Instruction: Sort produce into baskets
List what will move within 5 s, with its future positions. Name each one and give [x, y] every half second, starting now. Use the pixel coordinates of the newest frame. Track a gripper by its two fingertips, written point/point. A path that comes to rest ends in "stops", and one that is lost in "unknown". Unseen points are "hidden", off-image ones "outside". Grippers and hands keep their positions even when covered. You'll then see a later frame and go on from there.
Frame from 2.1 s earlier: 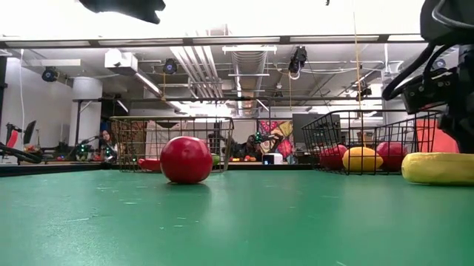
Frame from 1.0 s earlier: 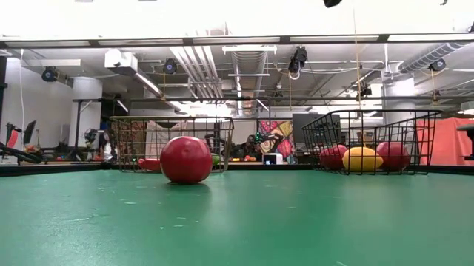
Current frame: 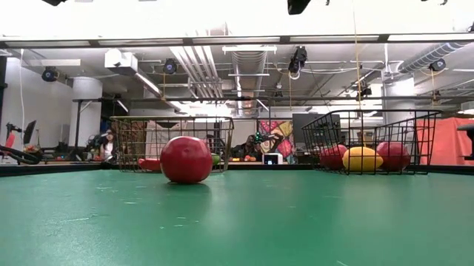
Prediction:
yellow squash: hidden hidden hidden [144, 169] [144, 169] [144, 169] [134, 169] [130, 101] [162, 64] [170, 108] [182, 127]
robot's left gripper: outside outside outside [163, 45]/[158, 38] [142, 136]/[123, 141] [138, 175]/[121, 190] [124, 179]/[112, 186] [126, 90]/[112, 93] [157, 66]/[154, 69] [163, 112]/[162, 112] [177, 128]/[176, 129]
robot's right gripper: outside outside outside/[243, 10] [228, 55]/[230, 67] [229, 52]/[231, 64] [233, 58]/[234, 70] [237, 66]/[238, 76] [257, 83]/[255, 90] [264, 59]/[261, 71] [271, 63]/[268, 75] [275, 69]/[271, 80]

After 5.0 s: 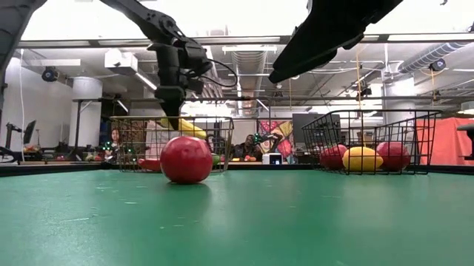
yellow squash: [182, 127] [173, 133] [170, 134] [170, 134] [170, 134] [168, 157] [167, 161] stops
robot's left gripper: [177, 128]/[176, 129] [173, 138]/[171, 138] [170, 138]/[169, 140] [170, 138]/[169, 140] [170, 138]/[169, 140] [168, 136]/[168, 137] [196, 78]/[199, 72] [187, 13]/[189, 2] outside outside outside
robot's right gripper: [275, 69]/[271, 80] [275, 69]/[272, 81] [275, 69]/[272, 81] [275, 69]/[272, 81] [275, 69]/[272, 81] [277, 69]/[274, 81] [412, 84]/[390, 100] outside outside outside outside

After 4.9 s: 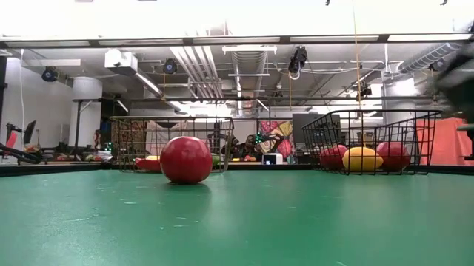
dark purple eggplant: hidden [274, 39] [216, 34] [202, 66] [190, 87] [184, 100] [175, 123] [166, 145] [161, 157] stops
robot's left gripper: outside outside [99, 46]/[100, 37] [54, 64]/[45, 61] [56, 59]/[49, 54] [61, 62]/[54, 57] [68, 82]/[60, 73] [113, 52]/[97, 35] [173, 98]/[175, 104] [186, 129]/[190, 135] [188, 144]/[193, 150]
robot's right gripper: outside [266, 45]/[266, 47] [215, 53]/[217, 54] [192, 94]/[193, 94] [185, 107]/[188, 109] [186, 104]/[195, 107] [229, 82]/[234, 87] [281, 51]/[281, 63] [295, 39]/[295, 52] [296, 46]/[296, 58] [293, 42]/[293, 55]

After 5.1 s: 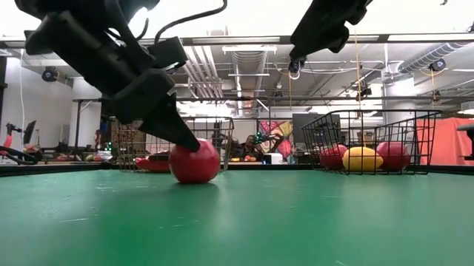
red pomegranate: [195, 160] [199, 160] [200, 160] [203, 160] [206, 160] [210, 133] [212, 38] hidden hidden hidden hidden
robot's left gripper: [189, 146]/[195, 151] [194, 146]/[200, 149] [192, 143]/[201, 150] [192, 145]/[199, 154] [203, 164]/[211, 175] [215, 153]/[225, 157] [215, 32]/outside outside outside outside outside
robot's right gripper: [293, 42]/[293, 55] [293, 42]/[293, 55] [293, 42]/[292, 55] [292, 42]/[292, 55] [293, 45]/[294, 58] [298, 61]/[298, 72] outside/[285, 5] outside outside outside outside

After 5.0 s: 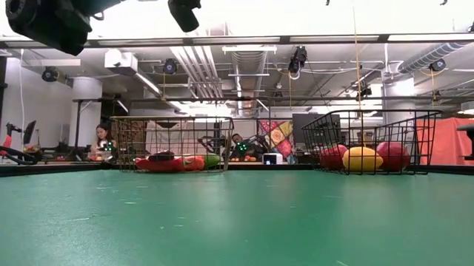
red pomegranate: hidden hidden hidden hidden hidden hidden hidden hidden [331, 61] [359, 108] [356, 127]
robot's left gripper: outside outside outside outside outside outside outside [213, 19]/outside [221, 19]/outside [226, 14]/outside [221, 22]/outside
robot's right gripper: outside outside outside outside outside outside outside outside [330, 68]/[348, 69] [353, 109]/[368, 109] [349, 128]/[361, 126]

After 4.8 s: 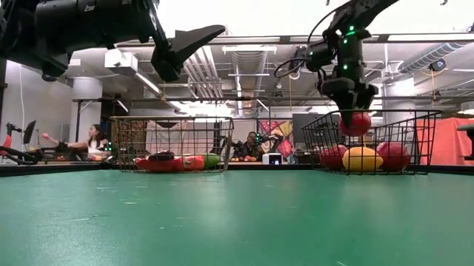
red pomegranate: [355, 123] [357, 134] [359, 143] stops
robot's left gripper: [222, 23]/outside [220, 21]/outside [222, 12]/outside outside [8, 30]/outside outside outside outside outside outside outside
robot's right gripper: [348, 121]/[360, 120] [347, 132]/[360, 130] [343, 115]/[358, 115] [328, 56]/[343, 67] [317, 36]/[329, 50] [309, 47]/[320, 59] [306, 48]/[317, 60] [304, 49]/[317, 62] [303, 52]/[316, 64] [302, 58]/[315, 70] [302, 58]/[315, 70]

